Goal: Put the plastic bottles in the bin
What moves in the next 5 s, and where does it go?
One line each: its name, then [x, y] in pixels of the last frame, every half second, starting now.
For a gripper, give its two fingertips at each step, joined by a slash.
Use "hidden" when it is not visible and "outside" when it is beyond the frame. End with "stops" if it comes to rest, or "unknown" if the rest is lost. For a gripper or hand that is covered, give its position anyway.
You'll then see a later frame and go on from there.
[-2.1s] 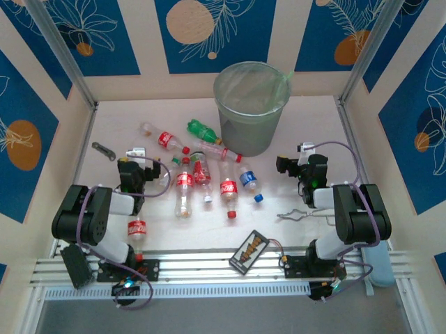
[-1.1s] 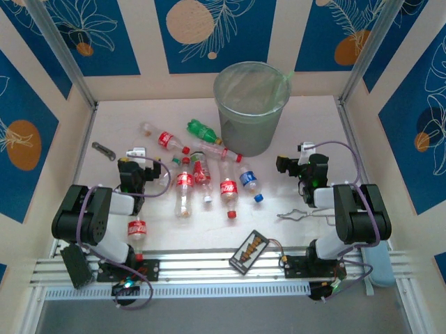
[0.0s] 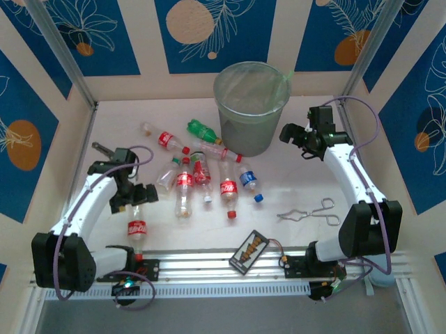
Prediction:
clear cola bottle with red cap: [137, 230] [137, 230] [138, 230] [140, 229] [151, 209] [169, 176] [184, 162] [197, 161] [206, 157] [215, 144] [235, 102]
robot's left gripper: [126, 209]/[152, 201] [127, 222]/[153, 212] [129, 226]/[151, 218] [136, 226]/[149, 220] [135, 212]/[147, 206] [147, 174]/[157, 169] [194, 160]/[202, 161] [200, 162]/[208, 164] [200, 160]/[210, 163] [197, 160]/[215, 167] [184, 151]/[205, 160]
robot's right gripper: [287, 136]/[310, 145] [286, 134]/[308, 144] [286, 129]/[307, 140] [284, 123]/[304, 135] [281, 122]/[301, 132] [248, 135]/[267, 133] [206, 147]/[221, 143] [202, 143]/[214, 141] [204, 140]/[212, 138] [216, 133]/[225, 131] [229, 97]/[240, 92]

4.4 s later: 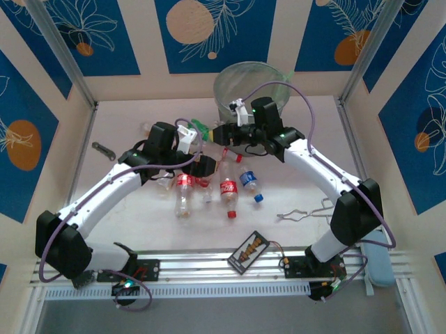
clear cola bottle with red cap: [210, 153] [231, 110] [250, 74] [258, 80] [257, 102] [253, 116] [251, 119] [258, 122] [263, 124] stops
grey bin with green liner: [251, 109] [251, 109] [251, 109] [251, 109] [251, 109] [251, 109] [253, 109] [262, 111] [267, 113] stops
robot's left gripper: [197, 159]/[216, 166] [186, 154]/[207, 163] [190, 121]/[210, 122] [208, 104]/[223, 100] [212, 101]/[226, 96] [215, 101]/[228, 96] [218, 102]/[231, 97] [231, 103]/[244, 99] [232, 109]/[251, 105] [200, 81]/[221, 80] [155, 162]/[180, 163]
robot's right gripper: [212, 135]/[221, 133] [226, 105]/[237, 101] [254, 56]/[269, 51] [253, 70]/[267, 67] [248, 92]/[261, 87] [244, 109]/[257, 104] [243, 102]/[263, 97] [263, 85]/[285, 84] [260, 92]/[280, 93] [261, 95]/[281, 96] [263, 104]/[283, 104]

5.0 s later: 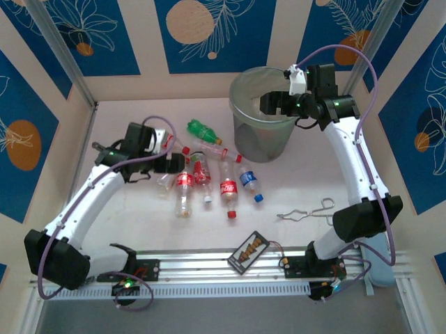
clear bottle with green neck band: [168, 175] [168, 175] [168, 174] [166, 172] [179, 153] [194, 142] [199, 136] [201, 130] [211, 106] [260, 73] [270, 89]
robot's left gripper: [156, 161]/[180, 162] [153, 182]/[174, 183] [155, 186]/[174, 187] [158, 184]/[172, 186] [159, 165]/[172, 166] [192, 155]/[202, 159] [195, 152]/[205, 157] [193, 151]/[209, 159] [188, 147]/[207, 157] [188, 150]/[208, 152] [208, 103]/[227, 102]
robot's right gripper: [263, 104]/[283, 103] [268, 107]/[289, 105] [273, 107]/[294, 105] [272, 107]/[293, 106] [243, 112]/[261, 108] [206, 119]/[220, 119] [196, 128]/[206, 128] [198, 128]/[206, 128] [210, 95]/[219, 93] [266, 52]/[279, 50] [267, 86]/[278, 83]

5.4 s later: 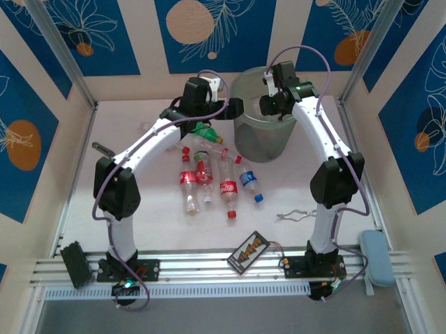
clear bottle with green neck band: [269, 110] [269, 117] [270, 123] stops
clear cola bottle with red cap: [190, 186] [190, 186] [190, 186] [190, 186] [190, 186] [190, 186] [188, 186] [186, 184] [187, 167] [196, 138] [206, 133]
robot's left gripper: [224, 107]/[242, 106] [225, 107]/[244, 106] [225, 107]/[244, 106] [225, 108]/[245, 107] [212, 103]/[233, 105] [170, 158]/[194, 157] [175, 205]/[193, 199] [178, 206]/[191, 202] [179, 196]/[191, 193] [192, 158]/[203, 158] [205, 158]/[215, 160]
robot's right gripper: [267, 108]/[277, 105] [267, 116]/[279, 113] [263, 116]/[279, 112] [266, 90]/[286, 88] [263, 110]/[287, 107] [256, 111]/[281, 106] [270, 105]/[291, 109] [268, 109]/[288, 113] [262, 110]/[281, 113] [211, 125]/[228, 124] [200, 125]/[214, 126]

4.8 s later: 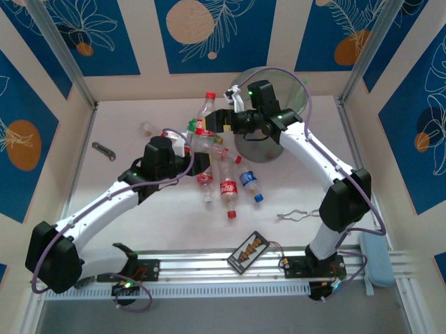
clear cola bottle with red cap: [203, 132] [210, 135] [229, 116] [249, 96] [269, 77] [260, 97] [258, 113] stops
robot's left gripper: [200, 157]/[210, 158] [206, 158]/[215, 160] [195, 159]/[214, 162] [193, 155]/[212, 156] [219, 103]/[236, 103] [228, 108]/[243, 107] [231, 108]/[244, 107] [231, 108]/[244, 106] [231, 107]/[244, 106] [227, 108]/[245, 106] [194, 131]/[216, 129]
robot's right gripper: [203, 126]/[219, 126] [203, 126]/[213, 126] [206, 103]/[217, 100] [249, 47]/[263, 44] [262, 70]/[275, 69] [252, 96]/[263, 93] [247, 112]/[258, 109] [242, 115]/[257, 111] [255, 93]/[277, 88] [282, 98]/[306, 99] [284, 106]/[308, 108]

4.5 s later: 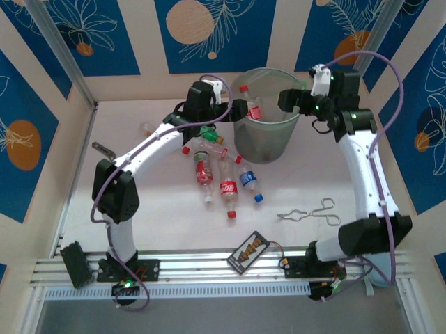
red-labelled bottle with white cap: [204, 175] [204, 175] [204, 175] [203, 175] [201, 177] [206, 176] [206, 176] [204, 176] [204, 176] [204, 175] [203, 159]
robot's left gripper: [227, 108]/[245, 106] [194, 130]/[216, 128] [187, 179]/[208, 174] [193, 187]/[211, 182] [196, 189]/[209, 186] [199, 175]/[208, 174] [209, 160]/[209, 160] [199, 164]/[208, 164] [193, 183]/[215, 183] [198, 187]/[211, 187] [198, 167]/[209, 169]
robot's right gripper: [281, 97]/[306, 98] [284, 106]/[308, 108] [277, 104]/[300, 106] [277, 105]/[301, 107] [277, 105]/[301, 108] [272, 107]/[296, 108] [214, 116]/[235, 112] [209, 121]/[228, 119] [220, 119]/[240, 118] [227, 119]/[247, 118] [222, 119]/[242, 117]

